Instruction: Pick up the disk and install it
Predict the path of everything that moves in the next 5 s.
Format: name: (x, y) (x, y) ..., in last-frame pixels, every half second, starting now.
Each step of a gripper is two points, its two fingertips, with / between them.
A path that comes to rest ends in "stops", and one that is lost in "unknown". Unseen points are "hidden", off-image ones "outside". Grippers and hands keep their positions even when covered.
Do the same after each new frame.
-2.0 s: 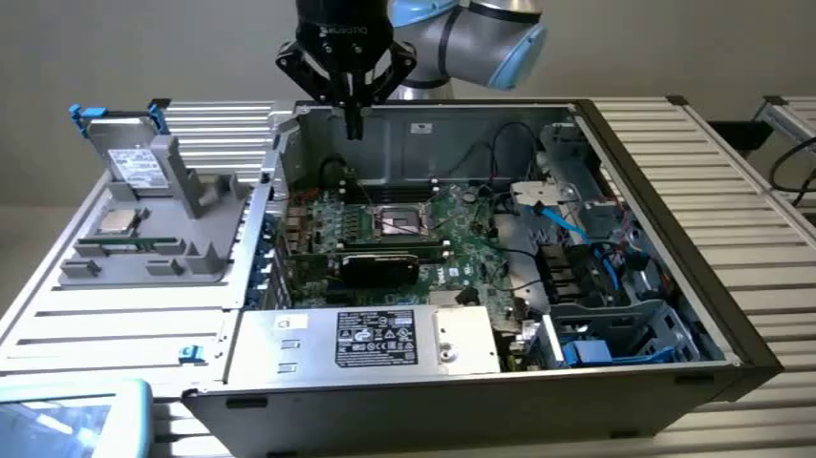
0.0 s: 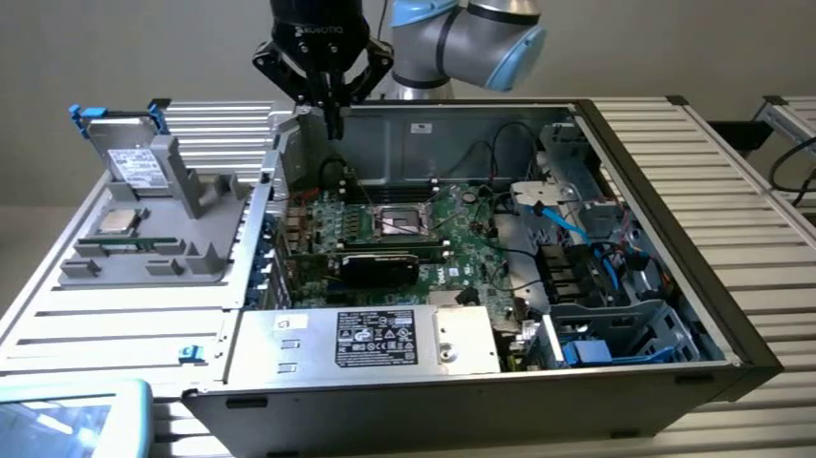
gripper: (338, 135)/(337, 135) (317, 134)/(317, 134) (298, 130)/(298, 130) (283, 125)/(282, 125) (267, 120)/(266, 120) (248, 117)/(248, 117) (230, 114)/(229, 114) (211, 111)/(210, 111) (192, 110)/(191, 110) (175, 108)/(175, 108) (168, 100)/(168, 100)

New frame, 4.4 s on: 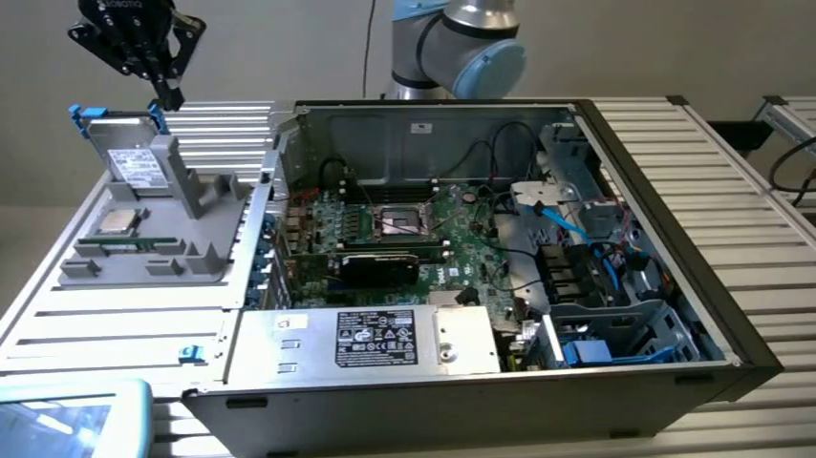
gripper: (178, 108)/(177, 108) (170, 102)/(169, 102) (161, 96)/(160, 96) (148, 93)/(148, 93) (137, 91)/(137, 91) (127, 88)/(127, 88) (117, 86)/(116, 86) (108, 84)/(107, 84) (100, 82)/(99, 82) (91, 80)/(91, 80) (82, 78)/(81, 78)

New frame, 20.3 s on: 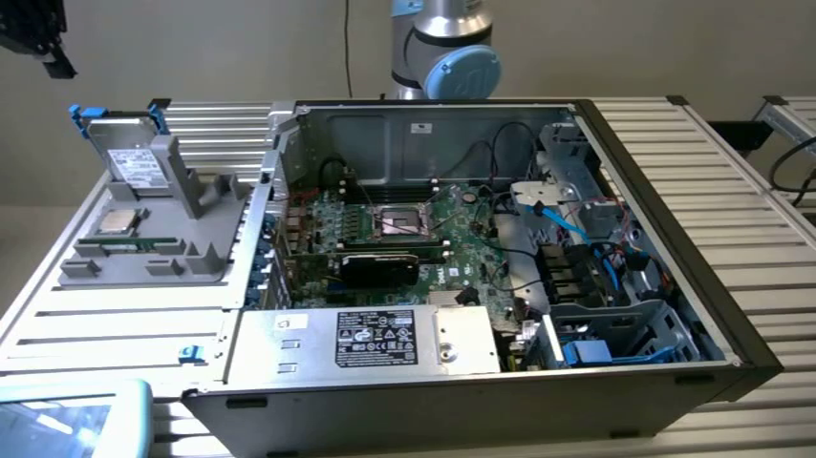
gripper: (68, 79)/(67, 80) (70, 77)/(65, 83) (73, 73)/(61, 87) (79, 76)/(65, 92) (84, 80)/(71, 97) (90, 84)/(74, 104) (93, 89)/(78, 110) (96, 96)/(82, 116) (100, 100)/(86, 120) (105, 104)/(91, 123) (107, 109)/(94, 129)

